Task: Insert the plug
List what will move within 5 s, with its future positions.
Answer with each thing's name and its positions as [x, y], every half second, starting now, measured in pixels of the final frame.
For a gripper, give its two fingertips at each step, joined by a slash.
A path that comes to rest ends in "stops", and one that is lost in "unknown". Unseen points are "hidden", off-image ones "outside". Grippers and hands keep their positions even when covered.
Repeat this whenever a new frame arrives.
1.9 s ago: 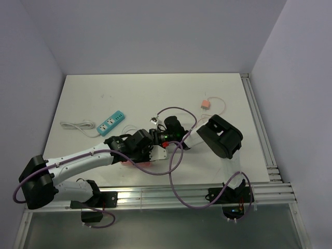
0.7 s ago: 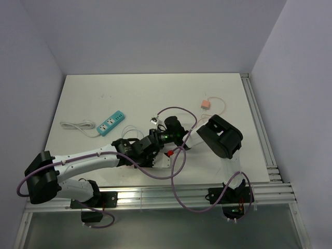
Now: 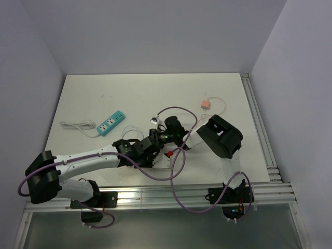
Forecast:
robot's left gripper: [145, 157]/[144, 162] [147, 157]/[146, 162] [146, 157]/[146, 161] [147, 156]/[147, 162] [145, 155]/[143, 173] [150, 138]/[153, 159] [126, 106]/[146, 117] [104, 102]/[122, 97] [115, 117]/[130, 113] [114, 122]/[128, 120] [114, 124]/[129, 122]
robot's right gripper: [142, 151]/[144, 150] [142, 150]/[145, 150] [142, 150]/[145, 150] [142, 150]/[145, 150] [141, 153]/[144, 153] [140, 153]/[143, 153] [138, 149]/[147, 148] [160, 126]/[175, 126] [202, 106]/[216, 113] [203, 96]/[214, 101] [201, 103]/[209, 106]

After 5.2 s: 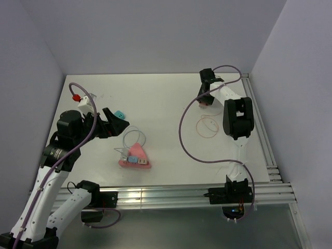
pink charger plug: [203, 103] [204, 105] [199, 122] [179, 148] [165, 162] [160, 164] [159, 164] [159, 164] [160, 154] [150, 100] [117, 44]
robot's left gripper: [114, 124]/[128, 122] [120, 129]/[132, 128] [138, 140]/[146, 139] [145, 145]/[153, 142] [146, 155]/[152, 151] [151, 162]/[159, 156] [154, 163]/[162, 159] [159, 162]/[161, 161] [164, 149]/[167, 149] [153, 94]/[157, 96] [105, 36]/[111, 38]
robot's right gripper: [201, 103]/[208, 105] [201, 104]/[209, 106] [196, 123]/[203, 122] [176, 151]/[179, 145] [162, 164]/[166, 157] [158, 168]/[161, 160] [157, 168]/[161, 160] [157, 168]/[161, 160] [161, 162]/[172, 149] [172, 159]/[184, 152] [167, 168]/[177, 160]

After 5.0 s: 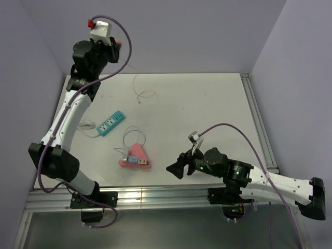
robot's left gripper: [115, 42]/[121, 44] [77, 51]/[82, 52] [104, 106]/[107, 109] [105, 110]/[107, 114] [108, 115]/[110, 119] [109, 118]/[111, 121] [108, 116]/[111, 119] [109, 115]/[111, 119] [109, 115]/[111, 119] stops
robot's right gripper: [167, 168]/[177, 159] [169, 172]/[178, 163] [172, 172]/[181, 163] [172, 174]/[181, 165] [174, 175]/[182, 166] stops

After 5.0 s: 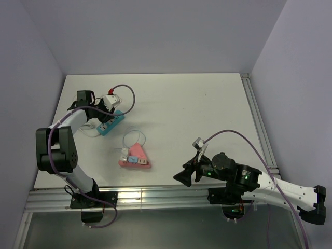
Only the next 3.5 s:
robot's left gripper: [112, 115]/[114, 118] [110, 115]/[112, 118] [107, 118]/[109, 121] [106, 118]/[109, 121] [98, 128]/[110, 137] [92, 110]/[107, 118] [102, 103]/[115, 110] [130, 124]/[131, 124]
robot's right gripper: [173, 177]/[182, 167] [175, 176]/[183, 166] [175, 176]/[183, 165] [175, 176]/[183, 165] [176, 176]/[183, 165] [174, 175]/[184, 165] [177, 159]/[191, 155] [176, 147]/[188, 149]

